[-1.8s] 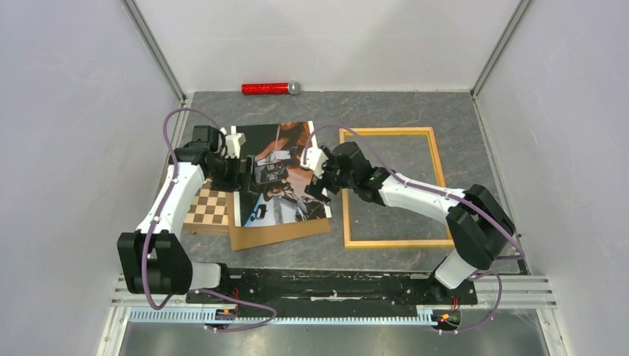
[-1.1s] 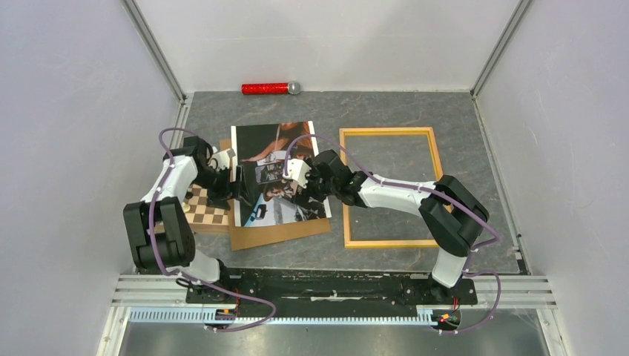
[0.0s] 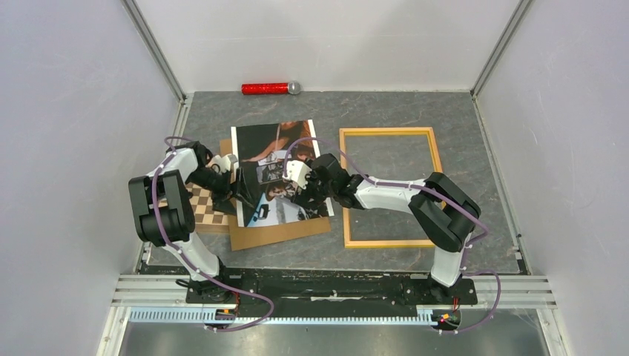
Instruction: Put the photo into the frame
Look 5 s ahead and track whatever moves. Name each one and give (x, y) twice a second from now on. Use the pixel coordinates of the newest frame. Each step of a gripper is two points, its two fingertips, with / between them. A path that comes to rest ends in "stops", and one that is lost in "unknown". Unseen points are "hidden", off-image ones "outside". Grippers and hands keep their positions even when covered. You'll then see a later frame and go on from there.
printed photo with white back: (281, 172) (284, 170) (286, 169) (287, 169) (280, 160) (281, 140) (305, 135) (308, 136) (315, 136) (318, 137) (319, 139)
robot's left gripper: (238, 213)/(253, 205) (242, 207)/(253, 200) (245, 204)/(254, 198) (249, 202)/(254, 198) (248, 190)/(248, 190) (259, 162)/(259, 162) (281, 162)/(281, 162) (285, 167)/(285, 167) (292, 170)/(292, 170) stops
robot's right gripper: (302, 203)/(310, 178) (304, 206)/(312, 181) (303, 206)/(312, 181) (303, 205)/(312, 181) (302, 198)/(314, 174) (281, 124)/(304, 104) (281, 108)/(306, 96) (292, 101)/(316, 94) (291, 102)/(314, 98) (296, 114)/(315, 111) (301, 117)/(309, 116)

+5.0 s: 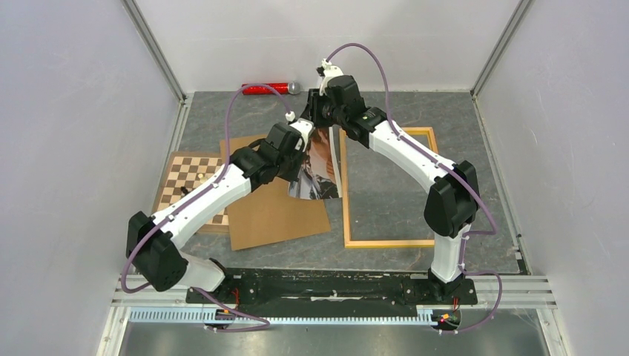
printed photo with white back: (319, 139) (322, 139) (321, 123) (336, 112) (378, 173) (388, 194) (396, 185) stops
robot's left gripper: (297, 170)/(297, 170) (298, 167)/(304, 169) (287, 144)/(310, 154) (277, 116)/(302, 127) (286, 122)/(310, 133) (290, 129)/(312, 141) (293, 132)/(315, 144) stops
robot's right gripper: (302, 117)/(309, 116) (305, 116)/(305, 116) (307, 106)/(307, 106) (358, 102)/(358, 102) (414, 163)/(414, 163) (424, 184)/(424, 184) (430, 165)/(430, 165) (425, 166)/(425, 166) stops

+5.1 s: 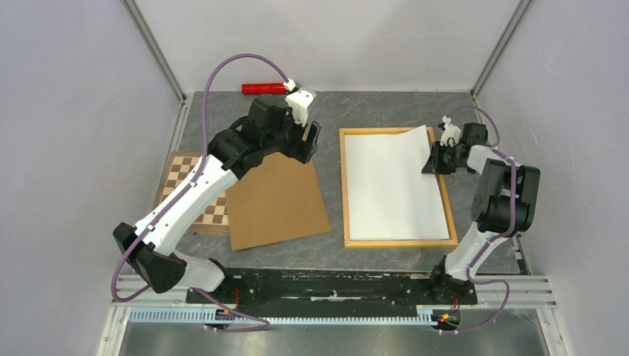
robot's right gripper: (422, 171)/(425, 171) (420, 170)/(428, 171) (420, 169)/(429, 169) (422, 170)/(430, 170) (424, 169)/(429, 169) (424, 169)/(428, 169) (423, 167)/(430, 168) (423, 165)/(433, 166) (426, 159)/(440, 159) (406, 159)/(424, 154) (396, 172)/(412, 164)

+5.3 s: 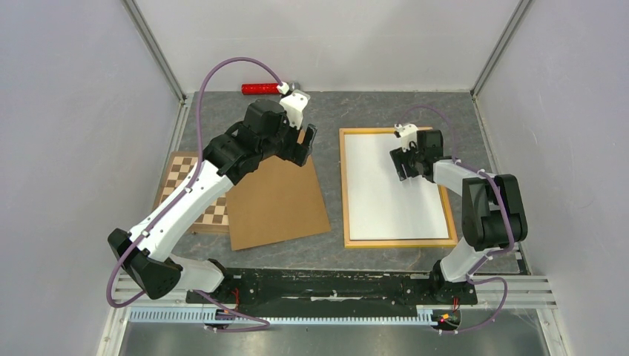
robot's left gripper: (287, 136)/(311, 149) (286, 137)/(311, 151) (285, 137)/(310, 150) (285, 137)/(310, 150) (285, 138)/(310, 151) (285, 138)/(310, 151) (285, 138)/(310, 151) (278, 140)/(303, 153) (240, 138)/(268, 146) (213, 161)/(239, 160) (218, 173)/(240, 168)
robot's right gripper: (398, 172)/(414, 164) (401, 172)/(417, 165) (403, 171)/(419, 164) (402, 171)/(418, 165) (402, 172)/(418, 165) (401, 172)/(418, 165) (402, 169)/(420, 163) (400, 156)/(422, 148) (375, 152)/(399, 138) (319, 190)/(331, 164) (305, 222)/(307, 193)

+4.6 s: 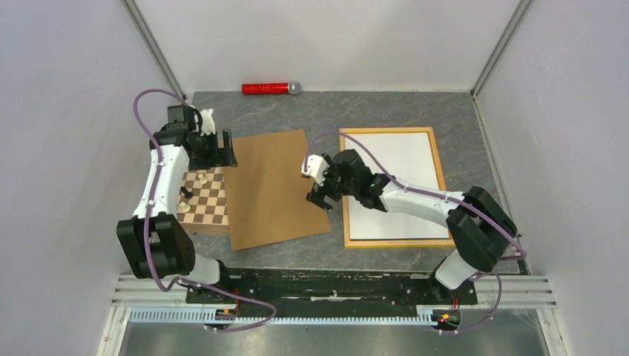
brown backing board: (272, 188) (272, 188) (272, 188) (272, 188) (274, 188) (281, 186) (289, 184) stops
robot's left gripper: (212, 167)/(236, 164) (219, 168)/(240, 163) (219, 175)/(239, 169) (219, 177)/(239, 171) (228, 177)/(245, 170) (235, 176)/(249, 169) (244, 176)/(250, 172) (248, 172)/(248, 172) (247, 170)/(247, 170) (244, 171)/(244, 171) (243, 174)/(243, 174)
robot's right gripper: (313, 201)/(322, 175) (303, 228)/(304, 199) (304, 241)/(302, 213) (303, 238)/(303, 210) (302, 237)/(303, 210) (302, 237)/(303, 210) (303, 236)/(305, 209) (304, 237)/(306, 210) (298, 239)/(301, 210) (290, 240)/(294, 212) (291, 233)/(295, 216)

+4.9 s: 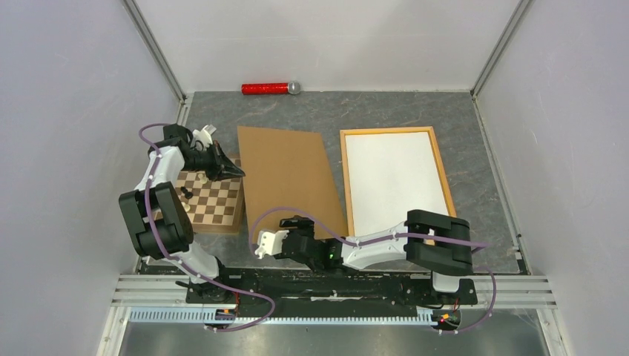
brown backing board: (290, 183) (284, 177) (283, 172) (293, 154) (317, 131) (318, 136) (319, 141) (320, 146) (320, 155) (324, 160) (324, 164)
robot's left gripper: (243, 174)/(243, 174) (235, 170)/(237, 168) (215, 142)/(228, 133) (210, 131)/(224, 123) (217, 127)/(229, 120) (232, 125)/(245, 122) (241, 108)/(255, 124) (248, 119)/(259, 144) (256, 129)/(263, 156) (267, 145)/(270, 171) (273, 153)/(274, 166)
robot's right gripper: (291, 233)/(295, 215) (289, 214)/(289, 213) (287, 205)/(287, 204) (299, 166)/(299, 165) (318, 130)/(318, 130) (326, 120)/(327, 119) (314, 131)/(314, 131) (323, 134)/(323, 134) (324, 144)/(325, 143) (331, 149)/(331, 148) (331, 152)/(331, 151)

